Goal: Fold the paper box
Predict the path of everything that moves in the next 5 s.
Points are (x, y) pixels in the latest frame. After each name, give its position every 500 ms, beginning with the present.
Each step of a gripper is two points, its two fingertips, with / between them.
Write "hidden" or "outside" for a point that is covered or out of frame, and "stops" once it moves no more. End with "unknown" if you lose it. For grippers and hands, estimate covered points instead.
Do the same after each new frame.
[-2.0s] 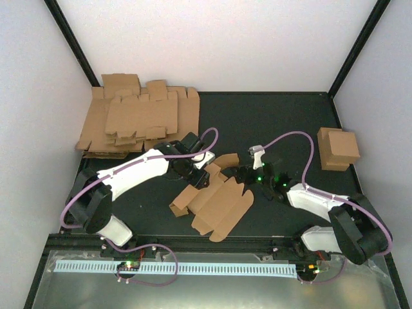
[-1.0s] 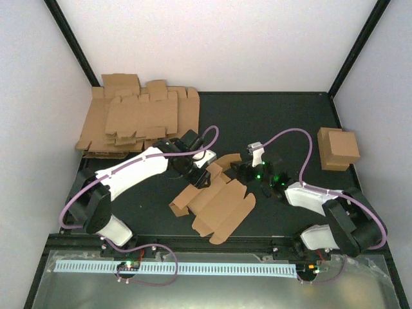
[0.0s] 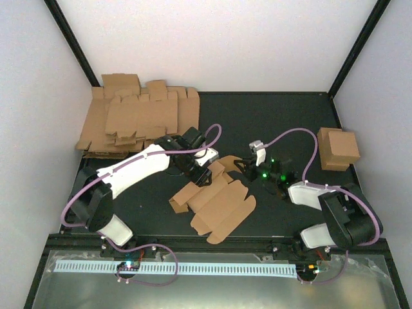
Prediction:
brown cardboard box: (215, 200) (214, 200) (213, 201) (212, 203) (213, 206) (214, 209) stops
robot's left gripper: (201, 177)/(210, 184) (201, 177)/(210, 183) (200, 177)/(209, 183) (200, 179)/(209, 186) (202, 183)/(210, 191) (203, 185)/(212, 193) stops
robot's right gripper: (235, 162)/(237, 160) (234, 167)/(236, 166) (230, 173)/(231, 173) (229, 176)/(231, 175) (229, 183)/(231, 182) (227, 187)/(233, 184) (222, 188)/(231, 183) (222, 186)/(229, 182) (228, 183)/(232, 182) (225, 186)/(232, 183) (224, 192)/(235, 187)

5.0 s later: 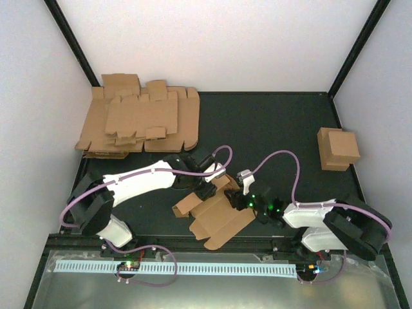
brown cardboard box: (216, 211) (218, 212) (218, 212) (218, 212) (218, 212) (220, 212) (222, 213) (223, 214) (224, 215) (224, 214) (221, 210)
robot's right gripper: (224, 192)/(235, 187) (225, 195)/(239, 189) (228, 191)/(246, 184) (247, 182)/(261, 181) (240, 189)/(249, 187) (230, 191)/(240, 187) (229, 191)/(240, 185) (226, 188)/(237, 182) (225, 188)/(233, 183) (228, 184)/(233, 182) (232, 182)/(233, 181)

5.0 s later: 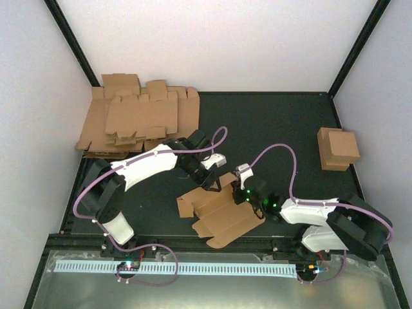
brown cardboard box: (221, 210) (222, 209) (221, 207) (221, 204) (222, 198) (222, 193) (220, 190) (219, 187) stops
robot's left gripper: (213, 186)/(220, 191) (214, 185)/(221, 190) (213, 184)/(221, 189) (193, 157)/(209, 170) (165, 155)/(185, 166) (174, 178)/(192, 186) (179, 175)/(198, 179) (166, 169)/(186, 171) (158, 169)/(175, 170) (173, 169)/(194, 172) (171, 168)/(193, 171)
robot's right gripper: (232, 182)/(233, 181) (231, 181)/(235, 180) (232, 182)/(233, 182) (236, 179)/(237, 179) (241, 175)/(242, 175) stops

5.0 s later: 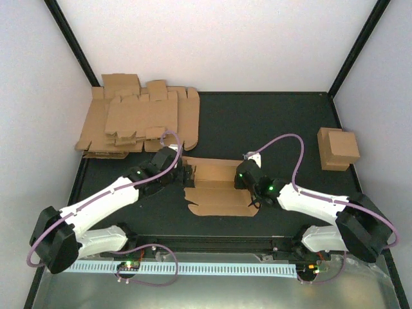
brown cardboard box: (219, 186) (217, 185) (215, 184) (216, 188) (219, 193) (221, 190) (223, 184) (224, 180) stops
robot's left gripper: (171, 168)/(192, 171) (172, 169)/(177, 169) (175, 170)/(175, 170) (174, 179)/(175, 179) (180, 180)/(180, 180) stops
robot's right gripper: (240, 172)/(241, 172) (240, 172)/(241, 172) (236, 172)/(236, 172) (233, 177)/(234, 178) (234, 184)/(237, 184) (229, 183)/(244, 182) (238, 172)/(254, 172) (234, 164)/(244, 163) (232, 162)/(240, 161) (231, 160)/(238, 158) (233, 159)/(234, 158)

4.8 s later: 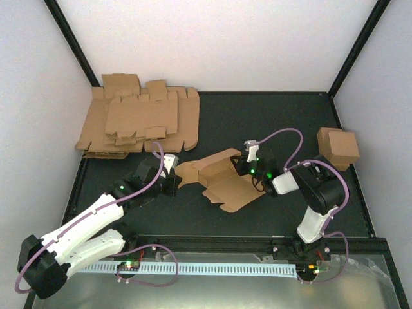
brown cardboard box: (224, 179) (224, 179) (224, 178) (229, 173) (235, 163) (238, 158) (240, 155) (238, 154) (229, 154) (217, 154) (213, 158)
robot's left gripper: (180, 180)/(181, 180) (182, 178)/(182, 178) (183, 179)/(184, 179) (174, 175)/(193, 179) (178, 169)/(194, 173) (207, 178)/(221, 178) (219, 181)/(231, 178) (222, 176)/(223, 175) (218, 175)/(218, 175) (205, 175)/(206, 175) (198, 176)/(198, 176)
robot's right gripper: (231, 158)/(236, 157) (234, 159)/(234, 159) (237, 159)/(237, 159) (243, 160)/(243, 160) (251, 158)/(252, 159) (261, 153)/(262, 154) (263, 153)/(263, 154) (262, 153)/(263, 153) (251, 150)/(262, 157) (239, 166)/(255, 168) (238, 171)/(256, 168)

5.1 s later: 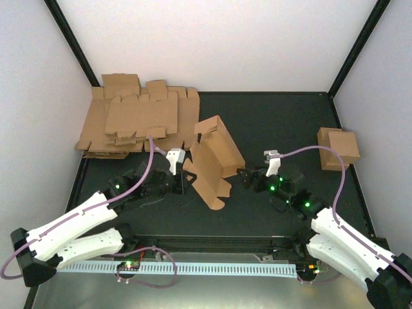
brown cardboard box: (213, 160) (214, 180) (217, 191) (217, 196) (211, 194) (203, 198) (203, 199) (213, 194) (221, 191) stops
robot's left gripper: (195, 177)/(195, 177) (194, 188)/(194, 188) (196, 194)/(196, 194) (193, 194)/(194, 194) (190, 191)/(190, 191) (184, 192)/(184, 192) (184, 192)/(191, 197) (183, 179)/(202, 192) (183, 168)/(203, 180) (203, 175)/(225, 185) (211, 174)/(234, 185)
robot's right gripper: (237, 170)/(256, 167) (234, 171)/(252, 169) (233, 177)/(249, 176) (234, 155)/(252, 152) (231, 157)/(248, 153) (233, 167)/(248, 164) (233, 171)/(248, 168) (234, 172)/(249, 169) (235, 172)/(249, 169) (238, 175)/(251, 173) (239, 186)/(241, 187)

